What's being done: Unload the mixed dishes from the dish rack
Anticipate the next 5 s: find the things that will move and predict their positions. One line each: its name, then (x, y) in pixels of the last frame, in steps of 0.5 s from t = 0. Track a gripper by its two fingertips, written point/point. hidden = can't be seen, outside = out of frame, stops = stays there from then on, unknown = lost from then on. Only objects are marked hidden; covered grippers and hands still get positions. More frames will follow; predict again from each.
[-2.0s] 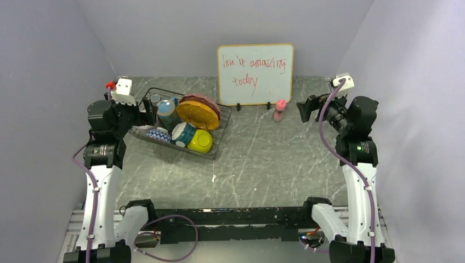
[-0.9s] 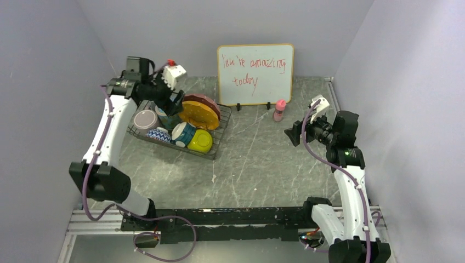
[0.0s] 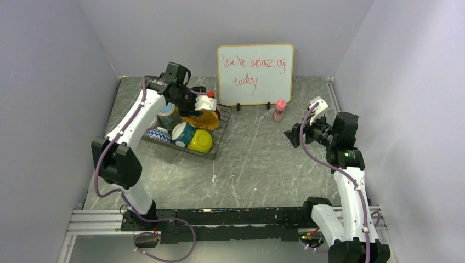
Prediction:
orange polka-dot plate: (198, 116) (198, 117) (198, 118) (199, 109) (212, 115) (228, 123) (235, 122) (245, 121) (293, 126) (303, 136) (303, 133)
robot's left gripper: (198, 101)/(196, 115) (202, 106)/(199, 114) (200, 108)/(199, 112) (195, 96)/(193, 101) (203, 100)/(205, 105) (219, 116)/(221, 119) (226, 112)/(228, 114) (225, 109)/(230, 116) (212, 101)/(221, 115) (209, 101)/(219, 115) (208, 101)/(219, 115)
robot's right gripper: (285, 131)/(302, 119) (286, 131)/(303, 119) (286, 131)/(304, 119) (290, 124)/(310, 111) (278, 114)/(293, 97) (253, 124)/(260, 111) (251, 124)/(254, 117) (257, 119)/(258, 118) (304, 128)/(307, 128) (313, 139)/(315, 141) (313, 135)/(314, 138)

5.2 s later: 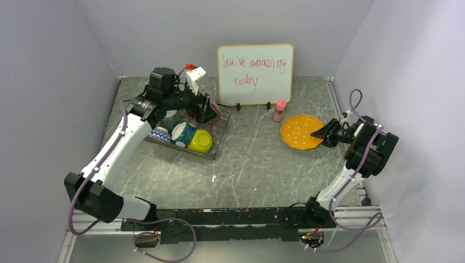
pink polka-dot plate: (200, 112) (200, 112) (200, 112) (200, 112) (200, 112) (199, 112) (200, 105) (201, 94) (213, 101) (224, 108) (234, 114)
robot's left gripper: (208, 102)/(219, 115) (203, 99)/(215, 113) (197, 89)/(206, 107) (199, 84)/(201, 104) (203, 92)/(200, 109) (201, 101)/(200, 105) (199, 99)/(198, 104) (196, 83)/(196, 88) (208, 102)/(210, 106) (220, 111)/(222, 113) (223, 111)/(224, 112)
robot's right gripper: (311, 134)/(314, 138) (311, 131)/(317, 139) (313, 132)/(324, 141) (319, 137)/(334, 142) (321, 138)/(338, 142) (321, 140)/(337, 144) (322, 138)/(340, 141) (325, 124)/(343, 124) (276, 113)/(289, 102) (252, 116)/(260, 107) (247, 116)/(250, 111)

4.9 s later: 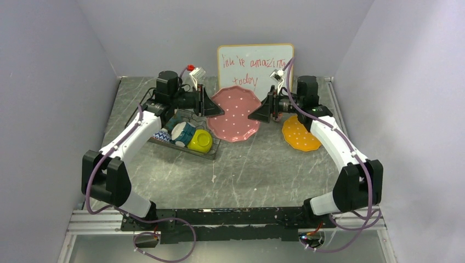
pink polka-dot plate: (234, 114) (234, 118) (249, 117) (280, 112) (300, 118) (305, 122) (308, 126) (307, 127) stops
robot's left gripper: (223, 111)/(224, 112) (223, 112)/(224, 113) (208, 103)/(216, 114) (184, 111)/(198, 125) (175, 117)/(191, 132) stops
robot's right gripper: (248, 116)/(252, 110) (246, 115)/(247, 113) (259, 114)/(260, 113) (290, 110)/(293, 110) (316, 122)/(319, 124) (318, 128)/(321, 131) (317, 129)/(319, 131) (316, 130)/(317, 132) (315, 131)/(319, 136) (314, 131)/(322, 139) (312, 133)/(322, 139)

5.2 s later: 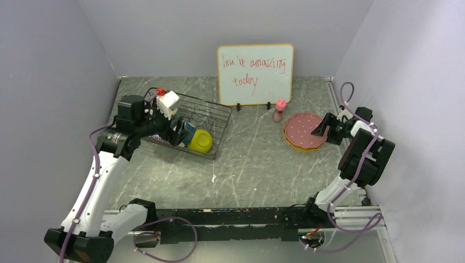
teal bowl with white inside: (184, 134) (184, 134) (184, 134) (184, 134) (185, 135) (186, 135) (187, 136) (186, 135) (184, 132) (187, 126) (196, 120)
robot's left gripper: (175, 118)/(190, 132) (175, 119)/(190, 133) (168, 115)/(185, 128) (170, 122)/(186, 134) (173, 125)/(188, 139) (177, 130)/(190, 144) (176, 128)/(190, 142) (177, 129)/(188, 141) (176, 125)/(188, 136) (176, 120)/(188, 131) (181, 114)/(194, 124)
robot's right gripper: (312, 133)/(323, 139) (317, 133)/(330, 138) (322, 130)/(336, 134) (319, 121)/(336, 123) (299, 131)/(314, 129) (299, 132)/(314, 130) (299, 133)/(314, 131) (299, 133)/(314, 131) (299, 133)/(314, 131) (297, 132)/(311, 128) (281, 117)/(293, 108)

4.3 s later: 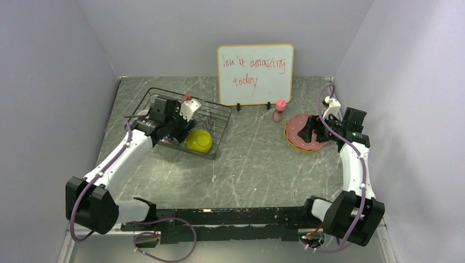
teal bowl with white inside: (184, 129) (193, 123) (203, 117) (223, 123) (232, 124) (239, 125) (248, 127) (257, 132) (256, 124) stops
robot's left gripper: (176, 123)/(188, 134) (178, 115)/(191, 126) (192, 113)/(204, 122) (216, 118)/(222, 121) (225, 118)/(229, 118) (226, 121)/(230, 120) (223, 122)/(229, 125) (205, 108)/(217, 117) (191, 100)/(206, 111) (188, 99)/(204, 111) (184, 99)/(201, 110)
robot's right gripper: (298, 133)/(314, 131) (290, 124)/(304, 117) (262, 114)/(272, 102) (245, 115)/(253, 102) (241, 115)/(247, 105) (240, 113)/(241, 113) (248, 117)/(249, 115) (264, 126)/(265, 125) (262, 120)/(263, 119) stops

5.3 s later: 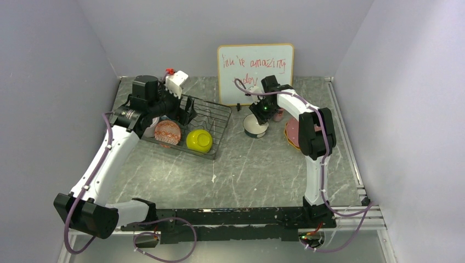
blue zigzag bowl with red patterned inside: (168, 133) (168, 133) (168, 133) (168, 134) (168, 134) (168, 135) (167, 135) (169, 131) (175, 121) (181, 111) (200, 102)
robot's left gripper: (180, 102)/(197, 114) (182, 116)/(197, 127) (178, 117)/(185, 132) (181, 118)/(178, 130) (180, 119)/(176, 128) (180, 125)/(177, 130) (177, 125)/(176, 127) (173, 120)/(173, 121) (172, 113)/(172, 114) (176, 95)/(176, 96) (192, 97)/(192, 98)
robot's right gripper: (260, 124)/(265, 119) (259, 115)/(270, 103) (263, 133)/(272, 120) (263, 139)/(272, 126) (263, 141)/(271, 127) (264, 141)/(272, 127) (264, 141)/(272, 127) (264, 141)/(272, 127) (263, 141)/(272, 127) (262, 131)/(272, 117) (253, 99)/(266, 88)

